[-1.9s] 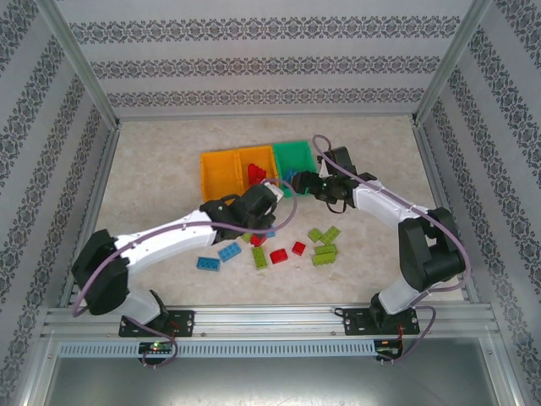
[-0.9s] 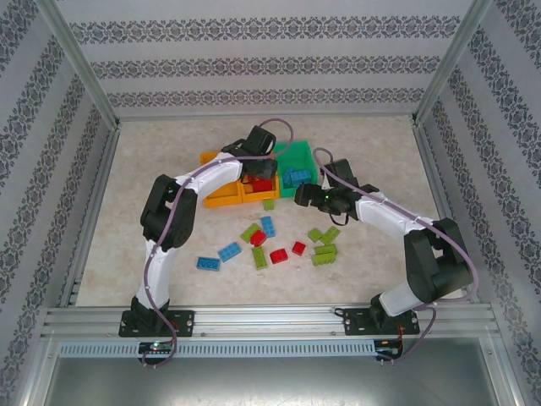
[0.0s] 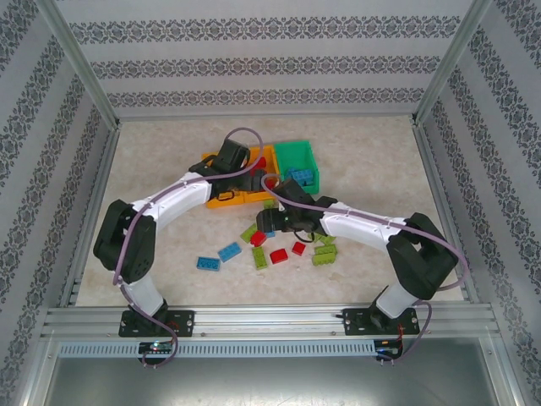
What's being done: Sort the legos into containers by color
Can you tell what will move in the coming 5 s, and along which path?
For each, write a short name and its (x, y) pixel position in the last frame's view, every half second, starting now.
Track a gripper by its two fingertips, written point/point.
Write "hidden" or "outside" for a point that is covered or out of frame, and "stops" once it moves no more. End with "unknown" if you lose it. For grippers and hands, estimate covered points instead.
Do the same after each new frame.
rounded red lego brick: (258, 239) (258, 239) (257, 240) (256, 243) (259, 244) (259, 244) hidden hidden hidden (252, 172) (251, 171)
robot's left gripper: (230, 178)/(258, 180) (209, 192)/(238, 191) (205, 199)/(234, 198) (202, 200)/(231, 198) (201, 199)/(230, 198) (200, 201)/(229, 199) (200, 202)/(229, 200) (199, 203)/(228, 201) (199, 206)/(228, 204) (201, 210)/(229, 209) (208, 210)/(236, 212)
robot's right gripper: (262, 224)/(284, 222) (252, 235)/(274, 238) (248, 235)/(266, 239) (252, 237)/(265, 239) (252, 233)/(271, 234) (249, 243)/(269, 240) (254, 248)/(270, 245) (257, 238)/(269, 236) (265, 178)/(277, 180) (254, 165)/(270, 168) (255, 170)/(275, 173)

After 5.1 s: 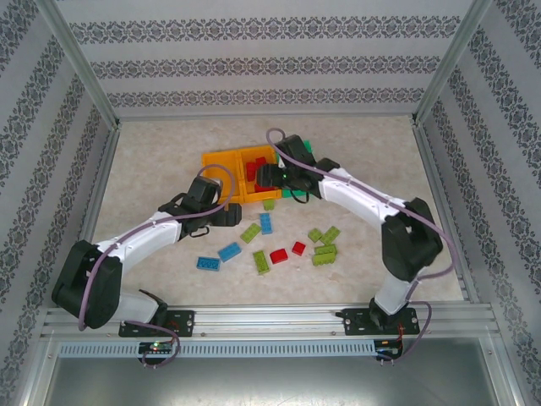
small green lego brick: (269, 204) hidden hidden hidden hidden hidden hidden hidden (216, 189) stops
robot's left gripper: (208, 212)/(236, 213) (204, 211)/(233, 212) (202, 211)/(230, 212) (200, 213)/(229, 213) (196, 212)/(225, 212) (187, 215)/(217, 213) (187, 215)/(217, 213) (197, 218)/(226, 220) (227, 227)/(250, 240) (239, 228)/(258, 241) (245, 230)/(255, 238)
robot's right gripper: (262, 178)/(282, 179) (264, 207)/(282, 205) (261, 204)/(277, 201) (262, 206)/(276, 203) (264, 203)/(272, 201) (235, 173)/(243, 172) (224, 171)/(234, 172) (221, 169)/(239, 172) (271, 173)/(292, 177) (322, 186)/(345, 195) (332, 193)/(354, 203)

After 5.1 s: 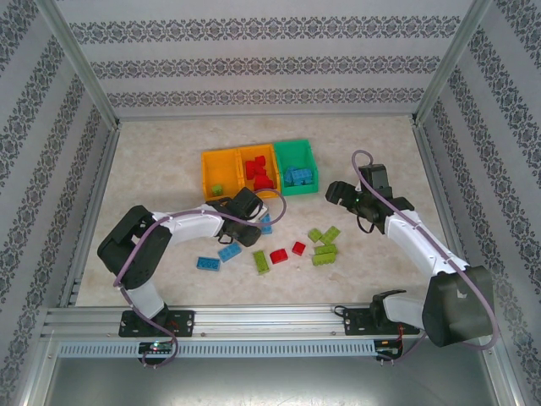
robot's left gripper: (245, 231)/(253, 237) (245, 230)/(252, 235) (237, 203)/(245, 207) (222, 183)/(231, 185) (217, 178)/(228, 179) (214, 178)/(233, 178) (201, 187)/(225, 186) (195, 195)/(221, 194) (194, 201)/(219, 200) (201, 215)/(226, 218) (212, 225)/(235, 231)
robot's right gripper: (333, 193)/(355, 203) (333, 194)/(355, 204) (329, 198)/(351, 208) (325, 201)/(347, 210) (301, 211)/(324, 215) (266, 214)/(288, 211) (261, 223)/(282, 220) (264, 226)/(276, 224) (278, 200)/(286, 199) (290, 164)/(298, 165) (290, 161)/(302, 162)

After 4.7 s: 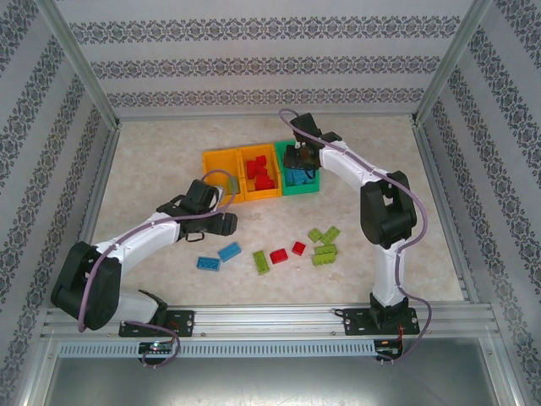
robot's left gripper: (207, 219)/(231, 224) (213, 231)/(237, 237) (216, 245)/(237, 253) (218, 247)/(238, 256) (223, 249)/(235, 254) (227, 244)/(235, 248) (235, 233)/(243, 237) (270, 204)/(277, 207) (296, 177)/(303, 180) (295, 155)/(303, 157) (288, 156)/(299, 157)
robot's right gripper: (290, 163)/(298, 163) (288, 161)/(303, 163) (289, 162)/(307, 165) (296, 166)/(314, 170) (301, 162)/(321, 166) (308, 168)/(327, 173) (317, 180)/(337, 186) (321, 197)/(340, 203) (318, 207)/(338, 212) (315, 211)/(335, 216) (315, 211)/(335, 217)

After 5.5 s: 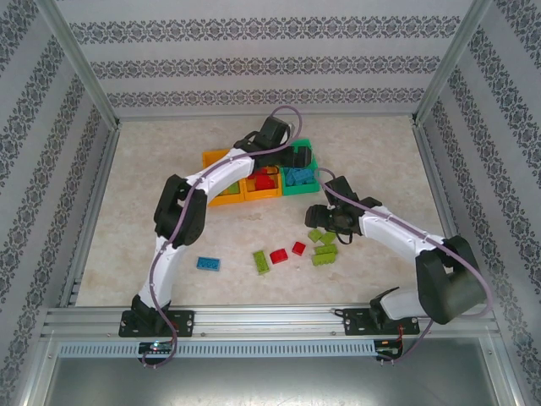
small green lego brick: (314, 234) (314, 234) hidden hidden hidden hidden hidden hidden (216, 183) stops
robot's left gripper: (281, 157)/(306, 158) (268, 165)/(294, 166) (257, 176)/(282, 179) (250, 180)/(276, 183) (242, 181)/(269, 185) (230, 190)/(258, 193) (199, 202)/(229, 202) (188, 218)/(217, 215) (188, 240)/(218, 236) (193, 255)/(223, 255) (195, 263)/(223, 264)
robot's right gripper: (311, 221)/(332, 225) (306, 230)/(325, 235) (301, 238)/(321, 243) (296, 233)/(315, 238) (296, 230)/(313, 233) (297, 222)/(306, 222) (251, 180)/(259, 181) (226, 172)/(233, 173) (222, 172)/(234, 175) (221, 169)/(236, 173) (245, 161)/(261, 167)

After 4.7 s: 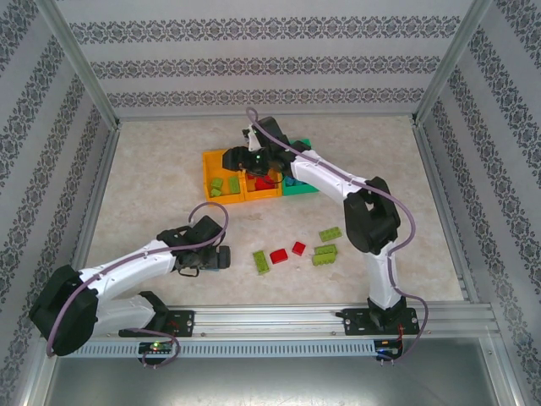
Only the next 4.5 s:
upside-down blue lego brick: (208, 264) hidden hidden hidden hidden hidden hidden (303, 170) stops
robot's left gripper: (192, 260)/(223, 260) (195, 266)/(223, 266) (198, 266)/(217, 266) (215, 247)/(233, 247) (264, 203)/(281, 205) (294, 172)/(310, 173) (296, 159)/(312, 159) (287, 161)/(312, 160) (272, 158)/(299, 159) (261, 166)/(289, 168)
robot's right gripper: (225, 165)/(241, 169) (259, 161)/(274, 168) (283, 172)/(298, 180) (315, 183)/(331, 193) (318, 206)/(335, 215) (314, 215)/(332, 224) (302, 227)/(321, 232) (294, 239)/(314, 244) (287, 247)/(307, 252) (287, 247)/(303, 251)

